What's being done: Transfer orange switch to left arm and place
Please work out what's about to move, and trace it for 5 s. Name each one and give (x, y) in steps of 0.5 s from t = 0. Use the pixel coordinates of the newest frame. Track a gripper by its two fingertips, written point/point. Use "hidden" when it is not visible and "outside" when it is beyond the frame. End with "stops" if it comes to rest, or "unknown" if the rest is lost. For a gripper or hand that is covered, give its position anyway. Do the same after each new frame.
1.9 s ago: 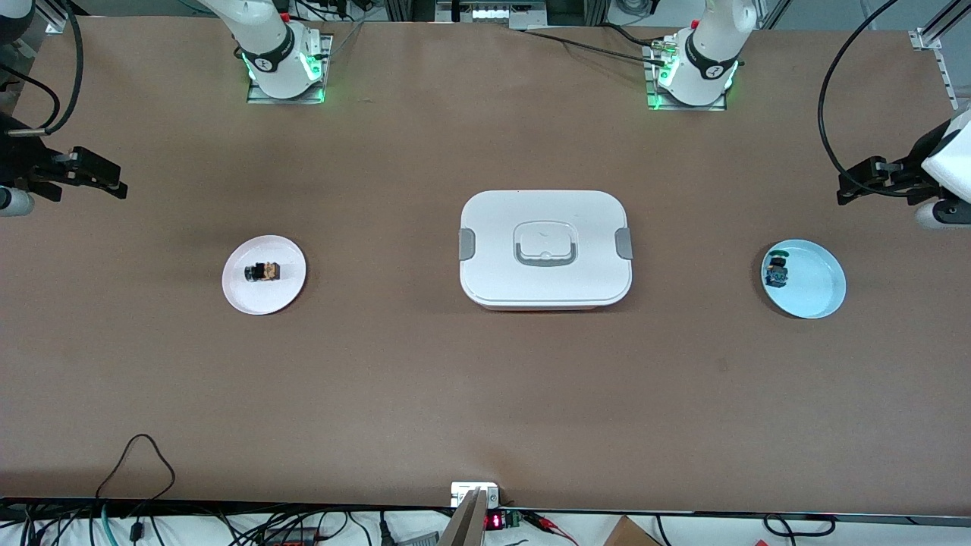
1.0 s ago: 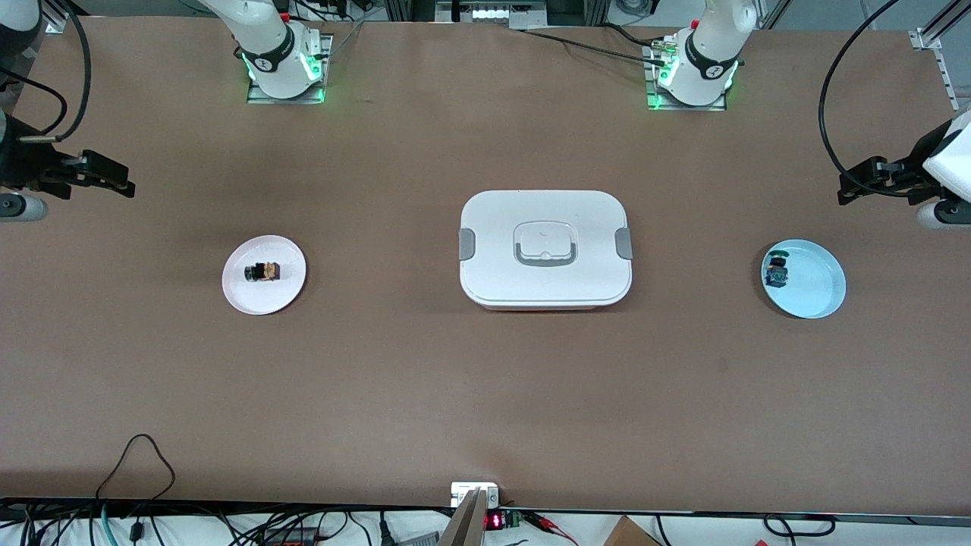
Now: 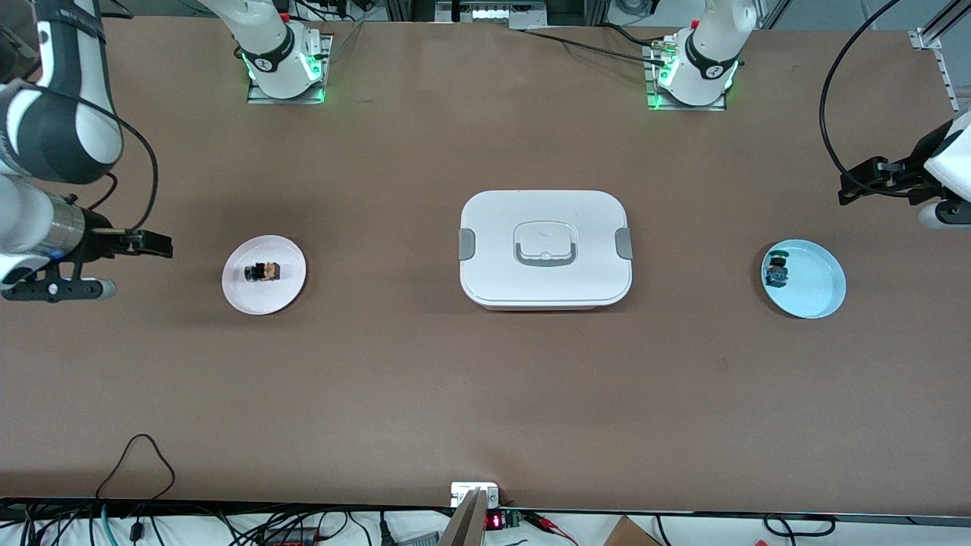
robot's right gripper: (115, 252)/(167, 252) (167, 269)/(213, 267) (202, 267)/(245, 263) (225, 268)/(266, 263) (235, 274)/(274, 269) (239, 272)/(278, 266) (243, 268)/(280, 263) (248, 269)/(276, 265) (235, 279)/(266, 275) (215, 281)/(249, 273) (243, 275)/(275, 256)

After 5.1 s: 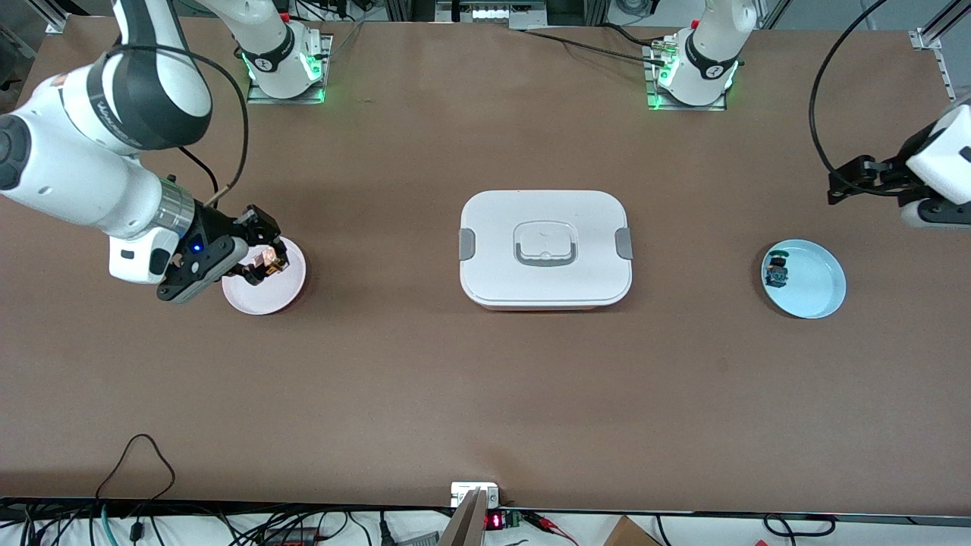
orange and black switch: (269, 262) (316, 240) (388, 213) (457, 193) (500, 180) (518, 174) (534, 164) (538, 162) (539, 162) (540, 164) (588, 173)
robot's left gripper: (830, 199)/(895, 202) (796, 206)/(858, 213) (766, 161)/(814, 173) (715, 161)/(717, 172) (604, 176)/(603, 182) (564, 170)/(565, 173) (548, 170)/(548, 172) (536, 165)/(537, 168) (529, 165)/(530, 168) (530, 165)/(531, 168) (567, 179)/(568, 183)
robot's right gripper: (250, 272)/(280, 249) (307, 257)/(326, 220) (385, 237)/(393, 193) (456, 223)/(458, 179) (509, 201)/(508, 155) (525, 201)/(528, 155) (537, 191)/(539, 144) (542, 187)/(544, 140) (542, 188)/(544, 142) (541, 193)/(545, 135) (537, 197)/(542, 133)

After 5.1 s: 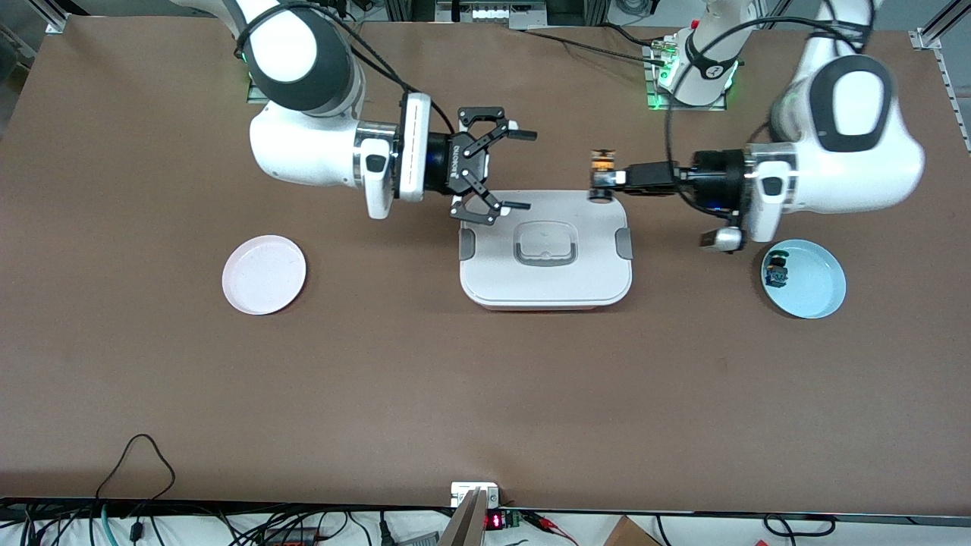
orange and black switch: (602, 176) (725, 176) (807, 190) (830, 226) (827, 250) (820, 265) (816, 273) stops
robot's left gripper: (593, 179)/(594, 184) (717, 178)/(725, 183) (795, 192)/(813, 195) (820, 227)/(840, 231) (820, 256)/(839, 260) (814, 267)/(833, 272) (818, 278)/(838, 282) (810, 278)/(833, 282) (809, 281)/(855, 289) (857, 283)/(915, 287) (842, 273)/(909, 282)
robot's right gripper: (531, 203)/(537, 138) (466, 244)/(477, 180) (386, 269)/(395, 208) (342, 274)/(353, 217) (315, 268)/(334, 224) (266, 257)/(302, 235) (195, 234)/(242, 225) (97, 229)/(151, 227) (80, 224)/(138, 226) (74, 226)/(132, 229) (73, 220)/(132, 222)

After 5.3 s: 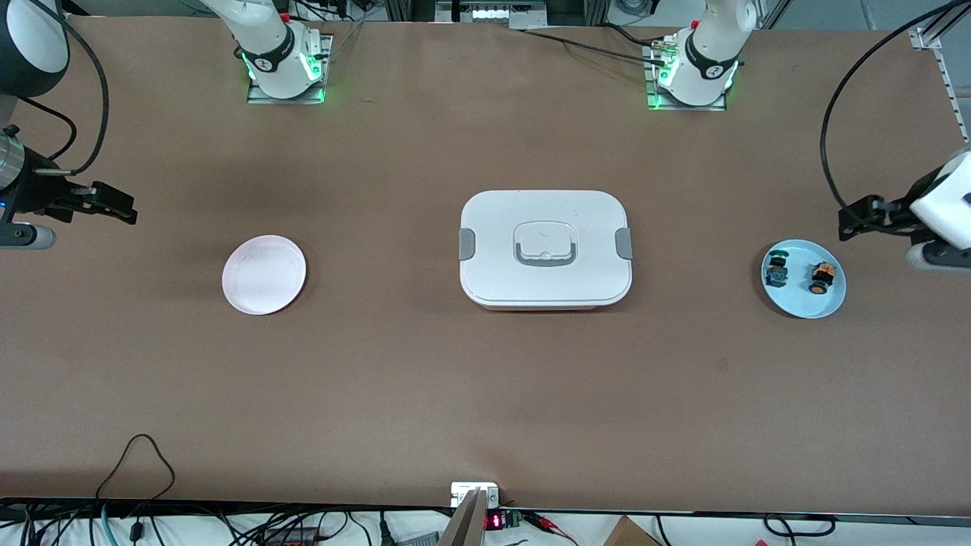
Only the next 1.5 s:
robot's left gripper: (843, 234)/(909, 238) (829, 212)/(887, 214) (818, 207)/(876, 207) (831, 205)/(891, 204)

